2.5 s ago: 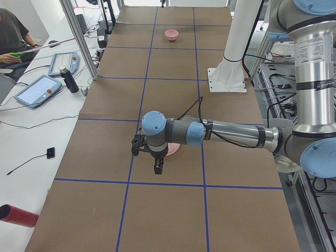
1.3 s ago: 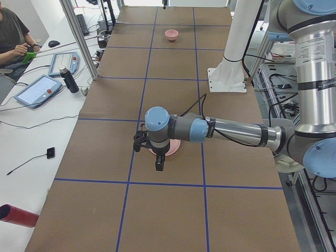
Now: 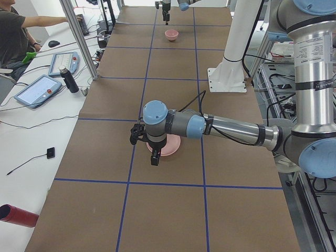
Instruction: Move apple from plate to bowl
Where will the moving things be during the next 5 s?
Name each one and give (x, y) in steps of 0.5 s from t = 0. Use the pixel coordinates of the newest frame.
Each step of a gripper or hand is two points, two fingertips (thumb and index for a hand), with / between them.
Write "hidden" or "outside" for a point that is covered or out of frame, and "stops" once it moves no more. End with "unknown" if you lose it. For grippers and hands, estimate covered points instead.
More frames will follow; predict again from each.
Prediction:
small pink bowl: (172, 35) (172, 35) (170, 36) (166, 39) (162, 43) (158, 48) (156, 57) (154, 66) (152, 74) stops
hand on the left: (74, 20)/(79, 19) (35, 11)/(39, 8) (8, 4)/(11, 0) (6, 3)/(9, 0) (3, 3)/(7, 0) stops
robot's left gripper: (157, 163)/(161, 146) (156, 162)/(160, 145) (155, 161)/(160, 144) (153, 166)/(158, 149) (147, 167)/(152, 150) (145, 157)/(149, 141) (151, 145)/(154, 129) (156, 143)/(158, 128) (158, 142)/(160, 128) (161, 142)/(162, 129) (160, 143)/(162, 130)
robot's right gripper: (167, 25)/(165, 21) (168, 30)/(166, 26) (171, 33)/(168, 30) (170, 33)/(169, 33) (164, 32)/(164, 32) (159, 49)/(159, 48) (157, 65)/(157, 65) (155, 70)/(155, 70) (154, 71)/(154, 71) (152, 71)/(153, 69) (152, 62)/(155, 58)

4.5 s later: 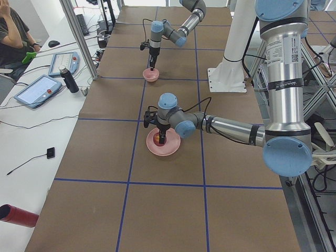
red and yellow apple: (160, 139) (160, 139) (160, 139) (160, 139) (161, 132) (162, 111) (156, 87) (151, 69) (150, 70) (151, 72) (151, 73)
hand on the left: (2, 4)/(5, 0) (2, 4)/(5, 0) (15, 33)/(18, 33) (27, 61)/(29, 64) stops
robot's left gripper: (161, 142)/(162, 129) (160, 143)/(162, 130) (156, 145)/(158, 132) (159, 146)/(160, 133) (159, 142)/(161, 132) (163, 116)/(164, 106) (161, 84)/(160, 76) (151, 74)/(150, 67) (150, 74)/(149, 67) (152, 76)/(151, 69) (151, 76)/(150, 69)
robot's right gripper: (152, 71)/(153, 69) (152, 62)/(155, 58) (154, 58)/(156, 53) (153, 56)/(156, 52) (154, 53)/(157, 49) (157, 46)/(159, 42) (159, 36)/(158, 31) (159, 32)/(158, 27) stops

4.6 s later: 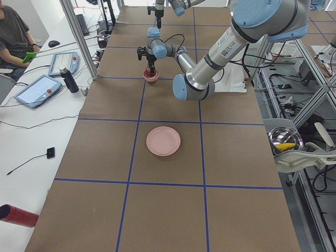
robot's left gripper: (152, 76)/(151, 69) (151, 77)/(150, 69) (155, 77)/(154, 68) (157, 104)/(159, 94) (149, 140)/(155, 126) (155, 166)/(158, 149) (154, 168)/(158, 151) (155, 169)/(160, 153) (156, 181)/(163, 164) (158, 179)/(164, 162) (158, 172)/(164, 155)
robot's right gripper: (159, 32)/(158, 27) (159, 32)/(158, 27) (159, 27)/(159, 23) (159, 16)/(159, 12) (160, 14)/(159, 10) (162, 12)/(162, 8) (164, 12)/(163, 8) (162, 8)/(162, 4) (162, 7)/(161, 3) (161, 8)/(160, 4) (162, 11)/(161, 7)

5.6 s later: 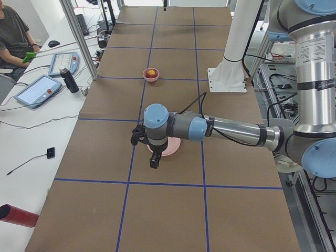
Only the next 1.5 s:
robot's left gripper: (157, 166)/(163, 149) (154, 160)/(161, 144) stops

